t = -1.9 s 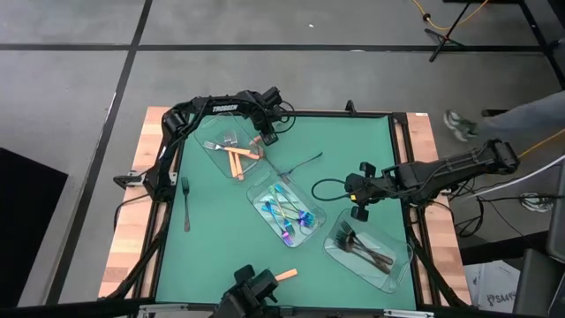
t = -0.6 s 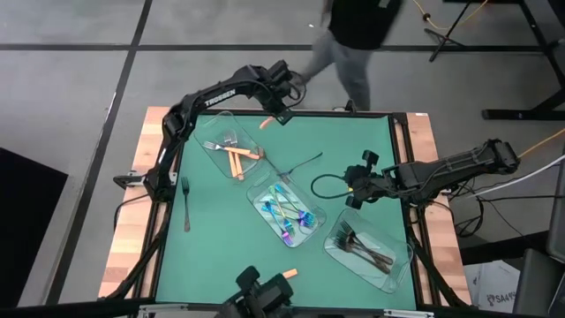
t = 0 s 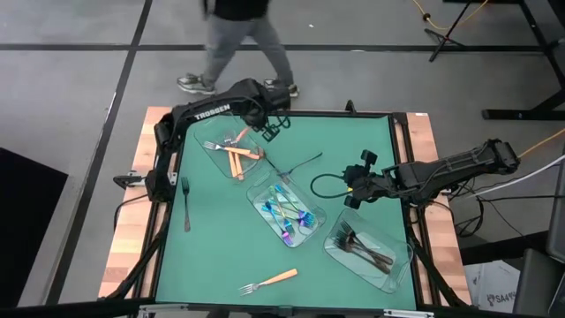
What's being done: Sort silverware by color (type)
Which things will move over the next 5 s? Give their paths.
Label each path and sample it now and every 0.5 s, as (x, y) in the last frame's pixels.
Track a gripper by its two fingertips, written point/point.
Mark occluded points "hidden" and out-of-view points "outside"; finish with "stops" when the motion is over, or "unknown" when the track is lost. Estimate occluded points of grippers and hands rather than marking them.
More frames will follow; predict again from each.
wooden-handled fork: (252, 123) (235, 135) (229, 142) (230, 147) (231, 152) stops
robot's left gripper: (253, 122)/(254, 124) (231, 137)/(233, 138) (231, 141)/(233, 142) (231, 149)/(233, 149) (231, 150)/(234, 150) (230, 149)/(235, 150) (231, 143)/(236, 144) (221, 160)/(227, 162) (201, 193)/(206, 195) (183, 203)/(188, 205) (185, 199)/(190, 201)

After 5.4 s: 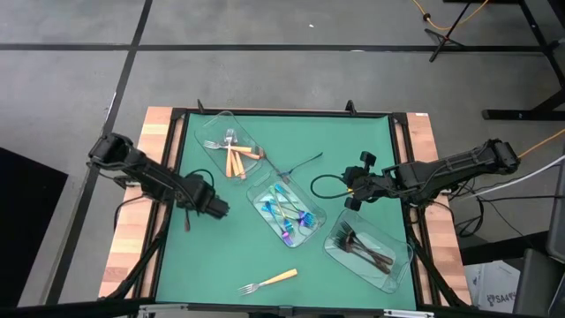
dark metal fork: (186, 203) (186, 203) (187, 203) (188, 203) (188, 203) (190, 202) (197, 202) (211, 193) (230, 179) (253, 169) (284, 167)
robot's left gripper: (186, 201)/(192, 201) (181, 207)/(186, 206) (180, 205)/(185, 204) (183, 205)/(189, 204) (187, 205)/(192, 204) (191, 205)/(191, 205) (199, 204)/(200, 204) (210, 201)/(211, 201) (230, 180)/(231, 180) (253, 167)/(254, 167) (285, 164)/(286, 165)
robot's right gripper: (341, 178)/(342, 175) (341, 178)/(342, 175) (341, 178)/(342, 175) (341, 178)/(342, 175) (341, 178)/(342, 175) (341, 178)/(342, 175) (341, 178)/(342, 175) (341, 178)/(342, 175) (333, 178)/(334, 174) (320, 174)/(321, 170) (315, 169)/(316, 165)

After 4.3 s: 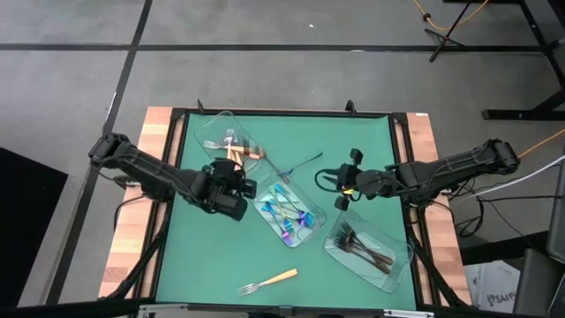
dark metal fork: (241, 170) (272, 167) (294, 167) (299, 169) (300, 169) (299, 170) (299, 170) (299, 170) (299, 170) (299, 170) (314, 172)
robot's left gripper: (242, 171)/(243, 171) (274, 164)/(274, 164) (295, 167)/(295, 167) (300, 168)/(300, 168) (300, 170)/(300, 171) (300, 171)/(300, 172) (300, 171)/(300, 172) (300, 171)/(300, 171) (300, 169)/(300, 170) (300, 168)/(300, 169) (298, 164)/(300, 171)
robot's right gripper: (324, 176)/(326, 172) (317, 171)/(318, 167) (314, 167)/(315, 163) (308, 168)/(309, 165) (305, 168)/(306, 164) (305, 171)/(307, 162) (302, 171)/(305, 160) (298, 175)/(299, 164) (298, 170)/(298, 169) (298, 170)/(298, 169) (303, 167)/(303, 167)

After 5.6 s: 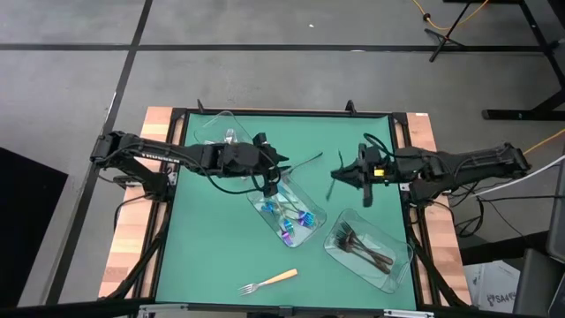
dark metal fork: (335, 175) (344, 198) (352, 220) (360, 243) (364, 243) stops
robot's left gripper: (289, 159)/(290, 166) (286, 159)/(287, 165) (285, 159)/(287, 165) (286, 159)/(287, 165) (286, 159)/(287, 165) (286, 159)/(287, 165) (281, 156)/(283, 162) (257, 150)/(259, 157) (237, 147)/(238, 154) stops
robot's right gripper: (331, 173)/(331, 173) (350, 222)/(350, 222) (357, 249)/(357, 249) (357, 248)/(357, 248) (357, 248)/(357, 247) (357, 250)/(358, 246) (361, 244)/(362, 239) (330, 188)/(330, 183) (310, 152)/(310, 148) (306, 162)/(305, 159) (303, 164)/(302, 160)

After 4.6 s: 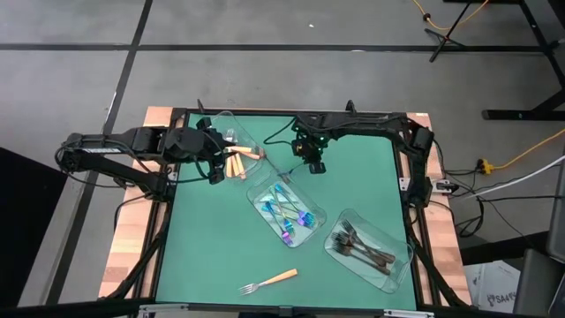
iridescent rainbow fork: (301, 164) (301, 164) (301, 164) (302, 161) (307, 157) (308, 153) (311, 152) (313, 150) (323, 150) (294, 146) (284, 154)
robot's left gripper: (235, 145)/(237, 152) (235, 145)/(237, 152) (235, 145)/(237, 152) (235, 145)/(237, 152) (235, 145)/(237, 152) (235, 145)/(237, 152) (235, 146)/(237, 152) (232, 147)/(234, 154) (236, 141)/(238, 147) (249, 135)/(251, 140) (260, 141)/(262, 145)
robot's right gripper: (305, 163)/(304, 160) (302, 164)/(301, 160) (306, 164)/(305, 161) (307, 163)/(307, 163) (315, 157)/(315, 157) (315, 154)/(315, 154) (317, 145)/(317, 145) (321, 144)/(321, 144) (339, 142)/(339, 142) (302, 135)/(302, 135) (284, 146)/(284, 146)

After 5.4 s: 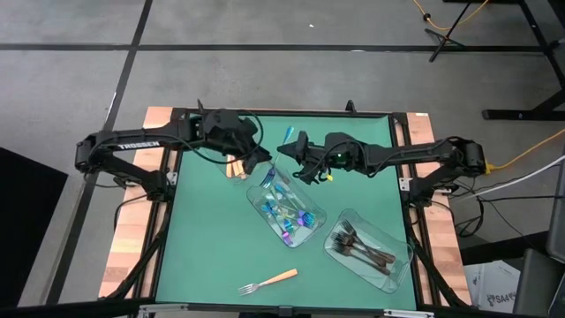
iridescent rainbow fork: (278, 157) (277, 158) (277, 158) (276, 159) (275, 159) (273, 160) (270, 163) (271, 176) (277, 195) (280, 204) (281, 207)
robot's left gripper: (269, 154)/(271, 157) (274, 155)/(276, 158) (277, 163)/(279, 167) (280, 163)/(282, 167) (280, 161)/(281, 163) (280, 162)/(280, 162) (277, 164)/(277, 164) (272, 178)/(272, 178) (286, 210)/(287, 210) stops
robot's right gripper: (279, 148)/(279, 148) (278, 150)/(278, 150) (278, 150)/(278, 150) (278, 151)/(278, 151) (278, 153)/(278, 153) (278, 153)/(277, 152) (282, 147)/(280, 144) (297, 145)/(294, 141) (300, 146)/(298, 142) (306, 155)/(304, 151) (305, 161)/(302, 157)

